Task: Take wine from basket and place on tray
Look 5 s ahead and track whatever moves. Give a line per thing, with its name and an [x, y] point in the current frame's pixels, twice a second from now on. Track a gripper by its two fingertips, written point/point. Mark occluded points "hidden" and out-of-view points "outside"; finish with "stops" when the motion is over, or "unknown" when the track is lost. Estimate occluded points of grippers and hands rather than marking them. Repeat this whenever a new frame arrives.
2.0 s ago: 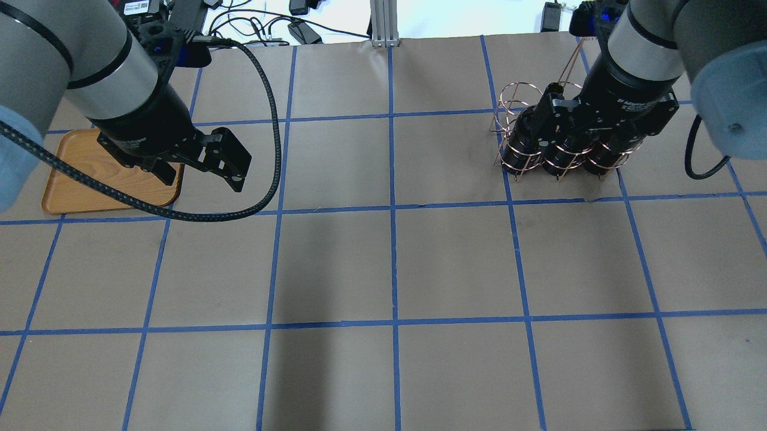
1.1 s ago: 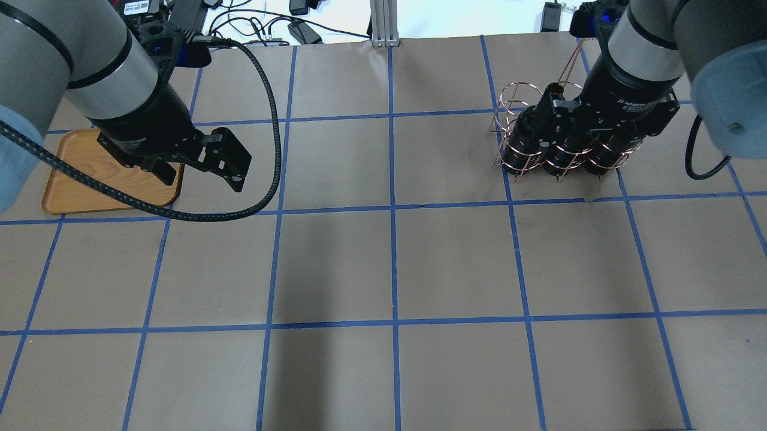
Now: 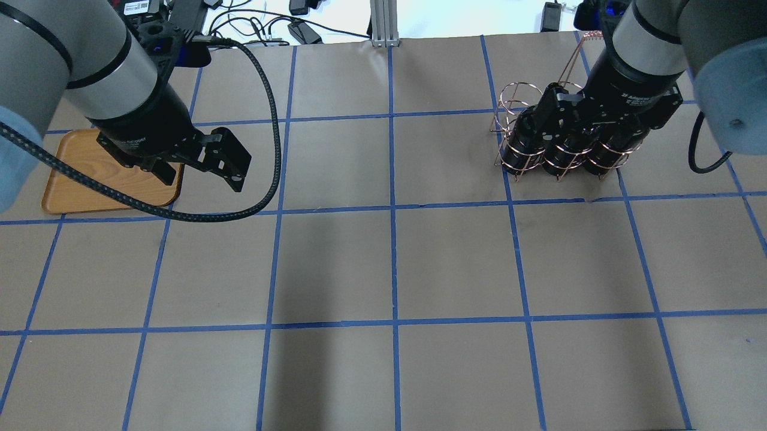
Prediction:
robot's right gripper: [548, 145]/[611, 142] [562, 136]/[627, 129] [596, 119]/[656, 105] [591, 105]/[643, 85] [584, 102]/[629, 86] [578, 101]/[625, 91] [570, 103]/[620, 95] [572, 105]/[620, 98] [576, 110]/[617, 106] stops

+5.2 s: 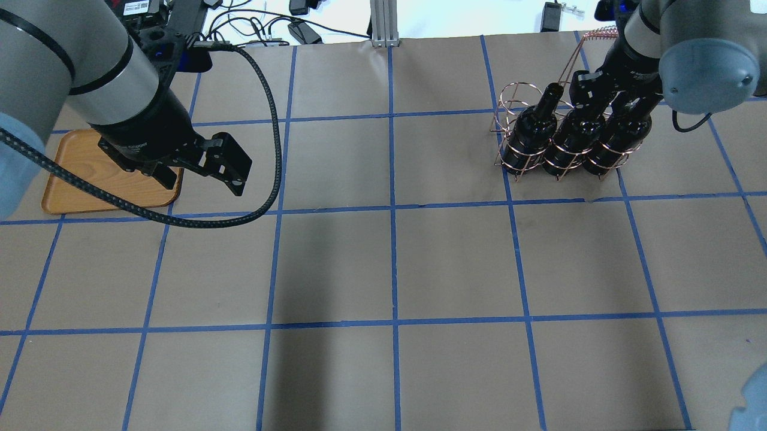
dark wine bottle: [575, 135] [575, 135] [575, 135] [575, 135] [575, 135] [576, 134] [578, 131] [585, 118] [588, 115] stops
robot's right gripper: [578, 111]/[614, 108] [583, 113]/[608, 111] [585, 116]/[610, 114] [587, 113]/[612, 110] [586, 112]/[609, 110] [588, 115]/[606, 113] [590, 109]/[608, 107] [598, 88]/[616, 85] [603, 84]/[621, 81] stops

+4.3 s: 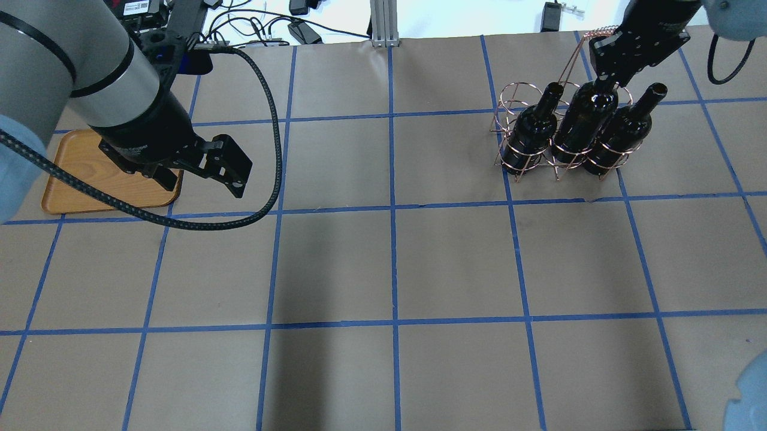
dark wine bottle: [587, 116] [589, 113] [590, 111] [589, 111] [588, 112] [590, 110] [583, 116] [579, 124] [578, 127] [576, 132] [575, 134]
robot's right gripper: [601, 85]/[619, 82] [600, 84]/[618, 81] [605, 79]/[624, 76] [606, 79]/[625, 76] [603, 81]/[621, 77] [605, 79]/[624, 75] [598, 86]/[616, 82] [592, 93]/[609, 89] [589, 98]/[605, 94] [584, 105]/[606, 100] [579, 100]/[611, 94]

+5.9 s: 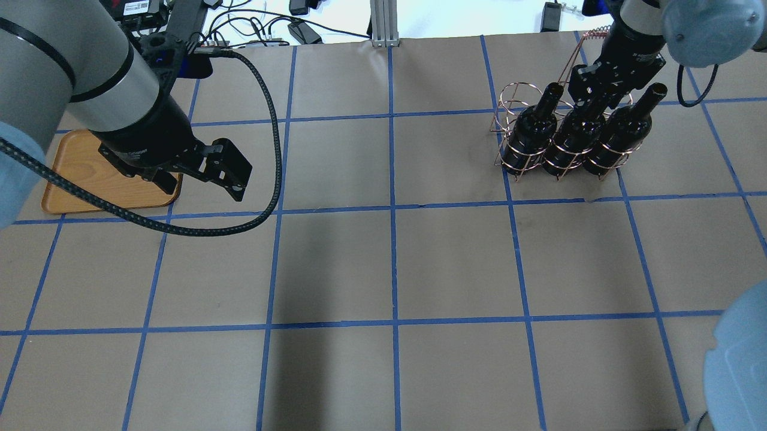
dark wine bottle: [575, 135] [575, 135] [575, 135] [575, 135] [575, 134] [579, 126] [599, 121] [589, 135] [518, 157] [431, 182] [373, 209]
robot's right gripper: [579, 110]/[609, 105] [583, 111]/[608, 106] [584, 112]/[607, 108] [585, 114]/[606, 110] [587, 116]/[604, 113] [593, 102]/[610, 98] [619, 93]/[639, 89] [635, 112]/[658, 108] [532, 138]/[555, 137] [407, 162]/[428, 162] [359, 198]/[378, 200]

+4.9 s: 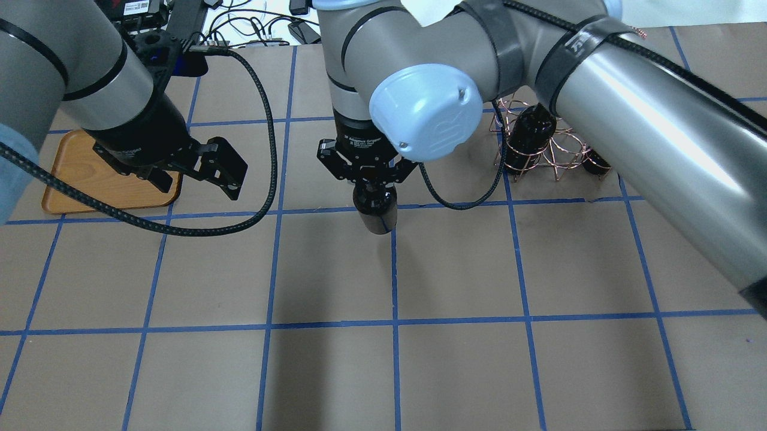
dark wine bottle: [375, 204] [368, 227] [361, 249] [361, 249] [361, 249] [361, 249] [361, 249] [361, 249] [361, 249] [361, 249] [360, 240]
robot's left gripper: [171, 186]/[234, 193] [160, 184]/[224, 191] [152, 184]/[217, 191] [151, 184]/[216, 191] [169, 187]/[233, 189] [252, 185]/[313, 184] [313, 211]/[370, 210] [321, 223]/[377, 222] [325, 227]/[378, 226] [337, 231]/[369, 230] [340, 224]/[360, 225]
robot's right gripper: [363, 189]/[383, 191] [348, 223]/[368, 225] [344, 240]/[364, 242] [338, 206]/[387, 211] [444, 114]/[506, 114] [519, 87]/[581, 91] [529, 88]/[592, 89] [528, 104]/[591, 105] [528, 120]/[591, 118] [526, 116]/[589, 113] [526, 114]/[588, 111]

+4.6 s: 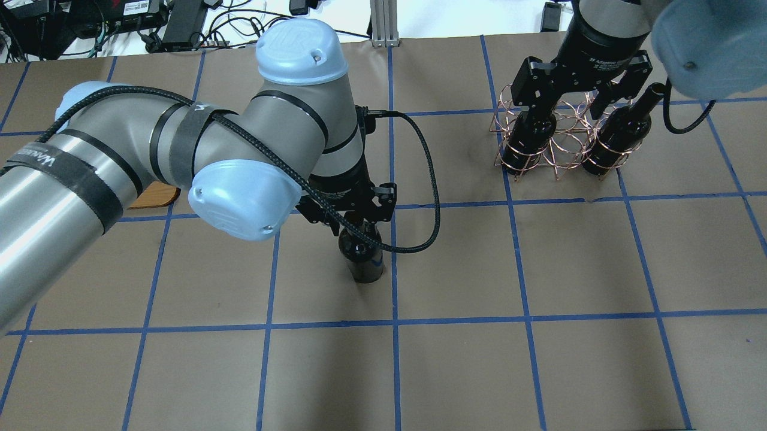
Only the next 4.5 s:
dark wine bottle: [361, 249] [344, 233] [245, 192] [149, 161] [106, 150] stops
robot's left gripper: [339, 231]/[367, 231] [334, 217]/[354, 218] [235, 162]/[254, 164] [97, 134]/[114, 138] [44, 116]/[60, 121] [49, 123]/[64, 127] [48, 123]/[71, 129] [26, 103]/[67, 112] [84, 79]/[138, 84] [124, 118]/[187, 120]

